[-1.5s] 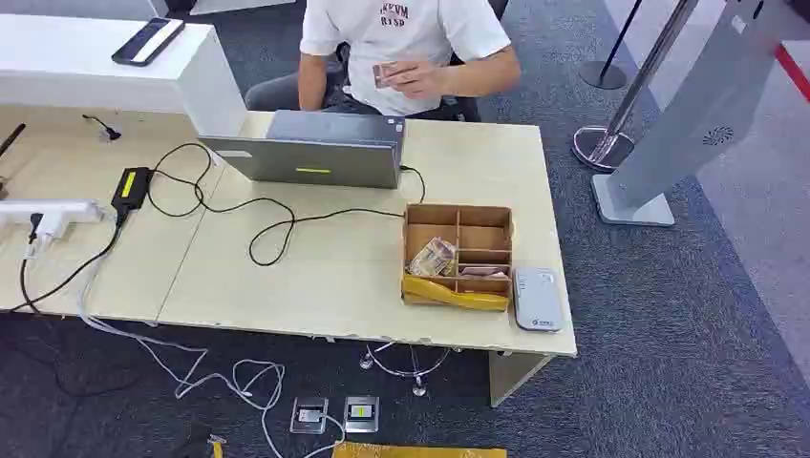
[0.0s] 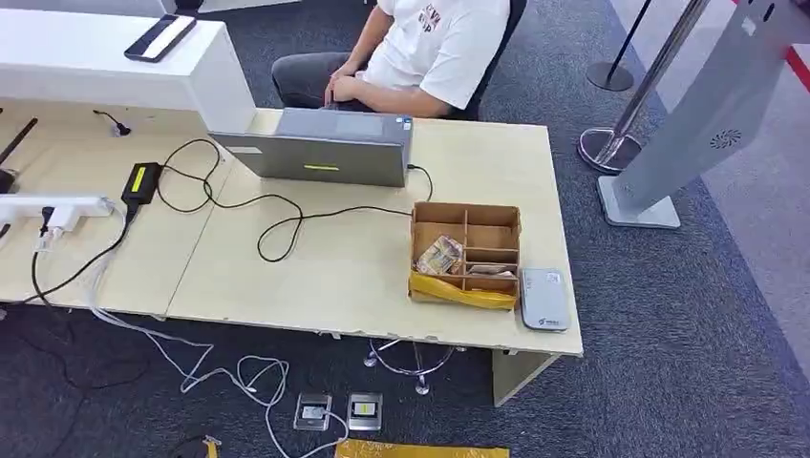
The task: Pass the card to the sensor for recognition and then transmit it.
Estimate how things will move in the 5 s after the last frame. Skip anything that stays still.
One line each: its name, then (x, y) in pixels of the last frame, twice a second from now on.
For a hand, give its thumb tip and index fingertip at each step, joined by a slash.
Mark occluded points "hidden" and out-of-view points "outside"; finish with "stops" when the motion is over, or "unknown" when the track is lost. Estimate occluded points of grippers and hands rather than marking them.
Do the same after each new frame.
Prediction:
small printed card: hidden hidden hidden (586, 58) (584, 90) (581, 79) (600, 86) (624, 100) (643, 23) hidden hidden
human hand on the right: (337, 82)/(330, 97) (418, 73)/(418, 85) (500, 64)/(505, 73) (581, 54)/(592, 61) (579, 74)/(590, 80) (575, 65)/(589, 65) (592, 70)/(605, 68) (614, 79)/(625, 78) (633, 21)/(648, 18) (637, 10)/(656, 4) (584, 53)/(600, 49)

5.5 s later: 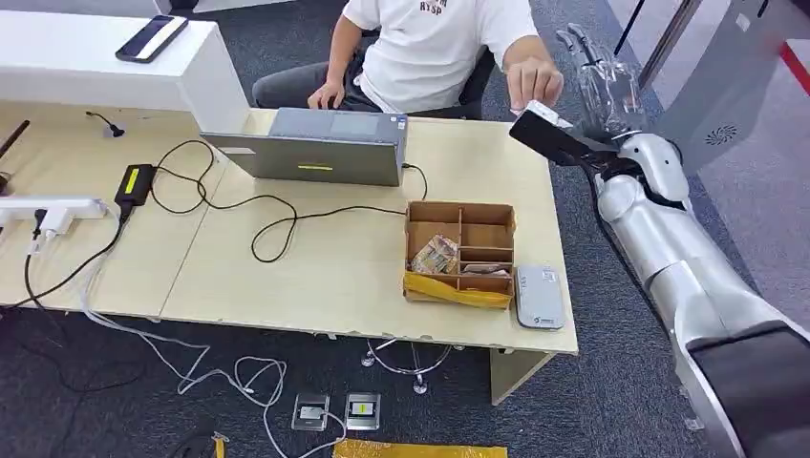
small printed card: hidden hidden (547, 111) (542, 108) (537, 105) (550, 114) (590, 144) (630, 174) (633, 200) (598, 236) (586, 245)
five-fingered robot hand: (547, 121)/(559, 35) (542, 119)/(549, 52) (537, 116)/(538, 70) (537, 112)/(536, 80) (538, 107)/(535, 90) (553, 116)/(549, 109) (592, 148)/(587, 142) (630, 180)/(624, 174) (633, 207)/(626, 201) (599, 243)/(591, 238) (586, 252)/(578, 246)
human hand on the left: (337, 106)/(323, 110) (337, 106)/(323, 110) (337, 106)/(323, 110) (337, 106)/(324, 110) (337, 105)/(325, 109) (334, 107)/(323, 112) (328, 111)/(316, 121) (321, 116)/(310, 130) stops
human hand on the right: (518, 105)/(529, 105) (518, 106)/(530, 107) (518, 108)/(530, 109) (455, 98)/(463, 104) (393, 88)/(395, 99) (358, 85)/(356, 98) (363, 92)/(361, 103) (368, 99)/(366, 108) stops

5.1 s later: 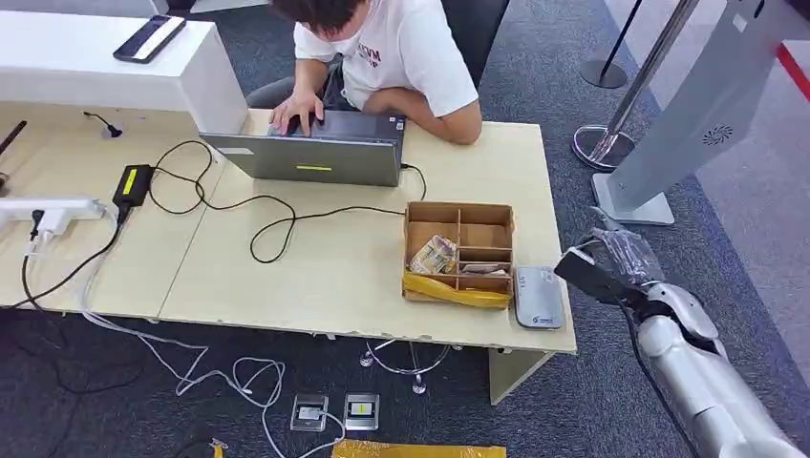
small printed card: (585, 245) (564, 271) (560, 274) (561, 276) (563, 279) (560, 285) (555, 293) (548, 299) (537, 296) (537, 291) (539, 286)
five-fingered robot hand: (585, 252)/(577, 247) (566, 277)/(558, 272) (562, 280)/(554, 276) (562, 283)/(554, 279) (563, 285)/(555, 281) (560, 290)/(553, 285) (556, 297)/(548, 291) (549, 302)/(541, 295) (537, 302)/(527, 296) (536, 297)/(527, 291) (539, 291)/(529, 285)
human hand on the left: (321, 119)/(306, 134) (321, 119)/(306, 135) (321, 119)/(306, 135) (321, 119)/(306, 135) (321, 119)/(306, 135) (322, 119)/(306, 135) (322, 119)/(306, 135) (323, 119)/(306, 135) (323, 119)/(306, 135) (326, 111)/(311, 124) (330, 97)/(318, 105)

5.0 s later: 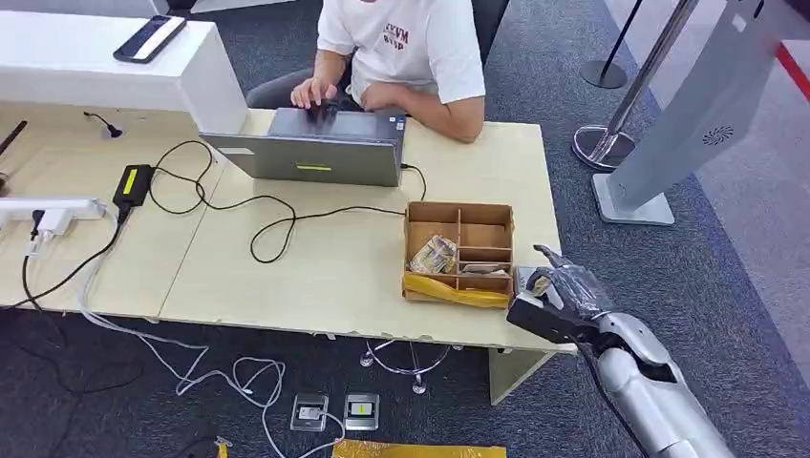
small printed card: (539, 286) (554, 268) (618, 176) (597, 117) (537, 99) (492, 116) (468, 144) (458, 156) stops
five-fingered robot hand: (539, 291)/(529, 285) (554, 275)/(544, 267) (619, 182)/(606, 172) (603, 124)/(590, 112) (542, 107)/(531, 96) (506, 120)/(500, 94) (495, 143)/(496, 91) (491, 152)/(495, 90) (499, 126)/(507, 57) (502, 129)/(523, 60) (499, 163)/(535, 101)
human hand on the left: (330, 97)/(318, 105) (363, 97)/(354, 105) (354, 110)/(343, 115) (354, 110)/(342, 115) (354, 109)/(341, 114) (353, 109)/(340, 114) (352, 109)/(339, 114) (332, 108)/(313, 111) (320, 108)/(298, 110) stops
human hand on the right: (367, 92)/(365, 106) (368, 52)/(363, 66) (401, 19)/(391, 34) (527, 68)/(525, 86) (521, 89)/(523, 104) (484, 116)/(484, 131) (471, 154)/(469, 167) (463, 179)/(456, 192) (460, 185)/(452, 199) stops

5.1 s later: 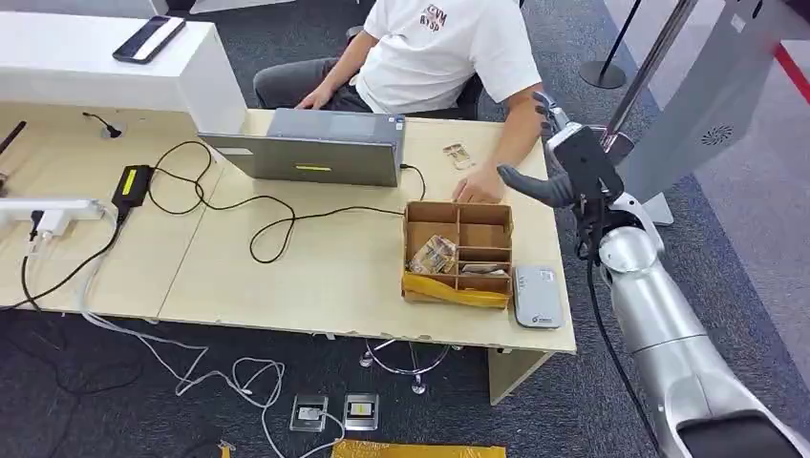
five-fingered robot hand: (499, 170)/(538, 109) (494, 225)/(518, 152) (492, 244)/(513, 170) (490, 262)/(508, 189) (489, 281)/(502, 207) (488, 278)/(500, 206) (486, 276)/(497, 207) (484, 275)/(495, 212) (481, 277)/(490, 221) (479, 280)/(485, 231) (478, 282)/(482, 238)
human hand on the left: (321, 108)/(301, 110) (321, 108)/(301, 110) (322, 108)/(302, 110) (322, 108)/(302, 110) (323, 108)/(302, 110) (339, 62)/(325, 69) (349, 34)/(338, 44) outside (337, 40)/(330, 44) (347, 38)/(338, 44) (362, 34)/(349, 44)
human hand on the right: (461, 186)/(453, 200) (461, 186)/(453, 200) (461, 186)/(454, 200) (461, 187)/(454, 200) (461, 187)/(454, 200) (460, 187)/(456, 201) (419, 125)/(411, 136) (391, 89)/(380, 96) (401, 107)/(390, 113) (407, 105)/(393, 113) (413, 102)/(398, 113)

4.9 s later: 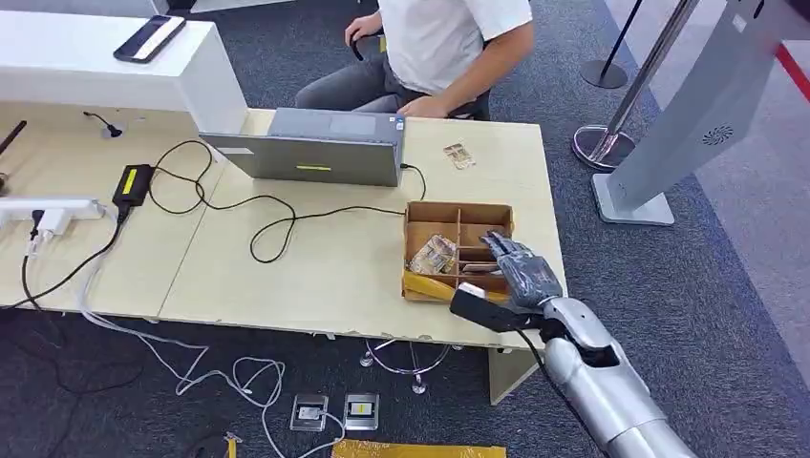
five-fingered robot hand: (478, 282)/(482, 238) (477, 282)/(480, 239) (475, 281)/(477, 238) (473, 279)/(474, 229) (472, 278)/(471, 227) (471, 277)/(469, 232) (472, 275)/(468, 241) (476, 269)/(470, 258) stops
human hand on the right: (413, 103)/(397, 113) (416, 101)/(401, 113) (417, 101)/(402, 113) (415, 101)/(399, 113) (416, 101)/(400, 113) (419, 100)/(404, 113) (422, 99)/(409, 114) (428, 98)/(415, 115) (435, 97)/(424, 112) stops

